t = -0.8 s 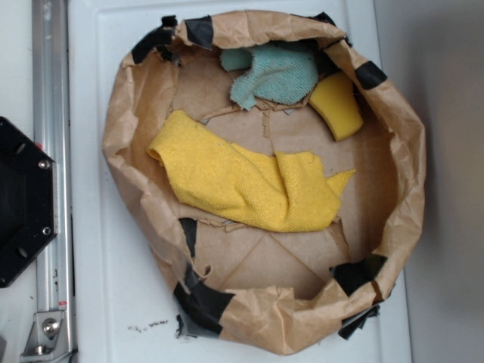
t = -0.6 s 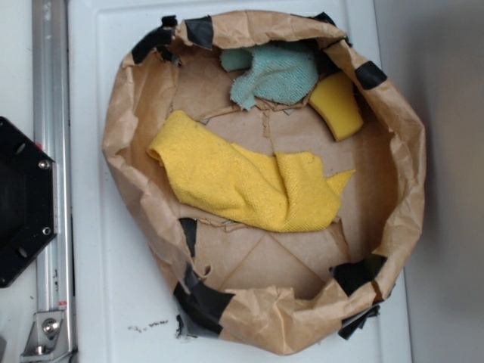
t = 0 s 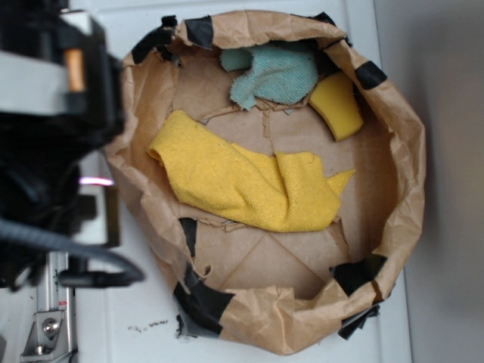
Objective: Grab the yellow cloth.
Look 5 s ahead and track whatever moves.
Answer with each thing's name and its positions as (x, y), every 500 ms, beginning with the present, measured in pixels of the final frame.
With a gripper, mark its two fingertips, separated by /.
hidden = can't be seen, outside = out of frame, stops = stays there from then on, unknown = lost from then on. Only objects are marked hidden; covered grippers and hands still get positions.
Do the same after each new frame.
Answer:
yellow cloth: (245, 180) (245, 180) (245, 180) (245, 180) (245, 180) (245, 180) (245, 180) (245, 180) (245, 179) (225, 163) (192, 136)
robot's right gripper: (60, 103)/(61, 228) (237, 111)/(227, 199) (277, 170)/(262, 233) (280, 161)/(272, 212) (274, 137)/(270, 170) (259, 121)/(254, 149) (303, 156)/(288, 220) (308, 181)/(293, 250) (313, 176)/(300, 238) (305, 177)/(299, 209) (254, 125)/(249, 148)

